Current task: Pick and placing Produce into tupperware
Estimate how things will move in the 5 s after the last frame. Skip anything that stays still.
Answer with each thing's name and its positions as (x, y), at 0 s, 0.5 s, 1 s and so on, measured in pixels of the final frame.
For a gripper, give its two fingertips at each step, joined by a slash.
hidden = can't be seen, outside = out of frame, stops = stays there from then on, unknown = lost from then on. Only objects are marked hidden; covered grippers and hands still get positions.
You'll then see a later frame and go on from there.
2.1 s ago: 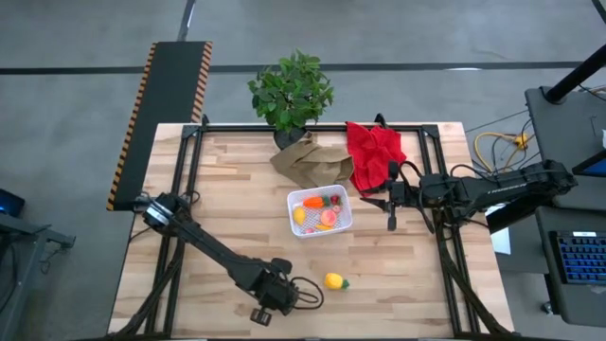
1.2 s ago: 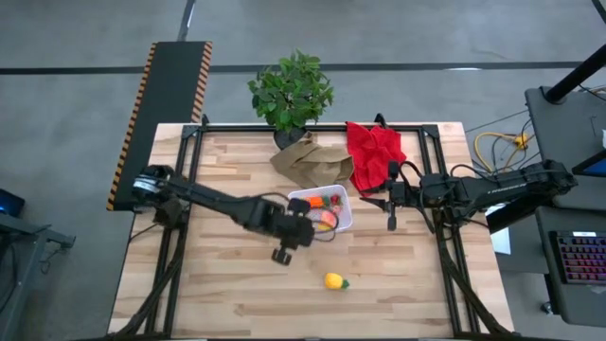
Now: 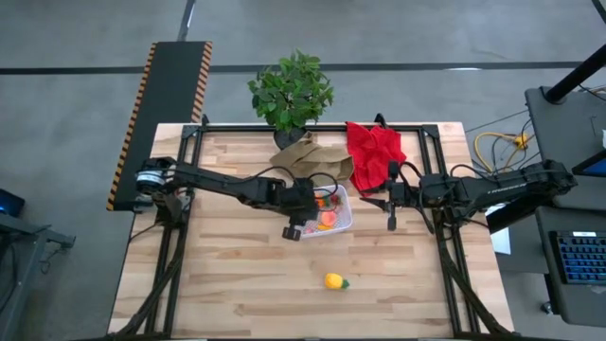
robot's left gripper: (316, 210)/(314, 215) (316, 207)/(315, 212) (316, 206)/(314, 213) (321, 207)/(318, 218) (330, 221)/(325, 240) (334, 242)/(327, 266) (341, 254)/(333, 277) (346, 262)/(337, 284) (344, 265)/(338, 288) (343, 268)/(339, 290) (341, 270)/(337, 291)

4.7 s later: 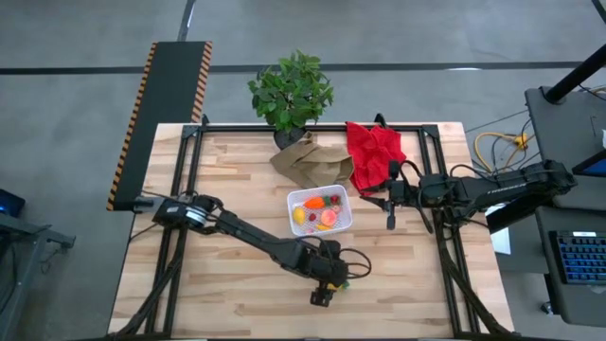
yellow toy pineapple: (336, 281) (334, 282) (335, 281) (337, 281) (336, 271) (330, 237) (328, 207) stops
robot's left gripper: (343, 269)/(339, 291) (339, 273)/(334, 294) (340, 274)/(336, 288) (342, 275)/(338, 288) (338, 265)/(335, 278) (331, 225)/(329, 238) (325, 196)/(326, 207) (327, 195)/(328, 212) (337, 204)/(336, 217) (310, 201)/(310, 202) (266, 186)/(266, 187)

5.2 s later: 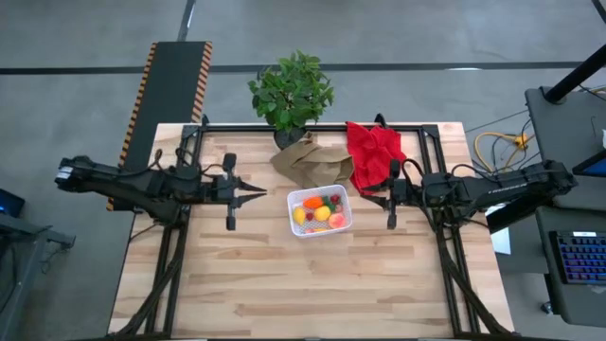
robot's left gripper: (262, 187)/(262, 188) (243, 172)/(243, 172) (232, 188)/(232, 188) (236, 196)/(236, 196) stops
robot's right gripper: (360, 194)/(361, 190) (360, 194)/(361, 190) (360, 195)/(361, 190) (361, 194)/(361, 189) (373, 202)/(373, 201) (378, 208)/(378, 208) (378, 196)/(378, 196) (385, 198)/(385, 198) (383, 201)/(383, 201) stops

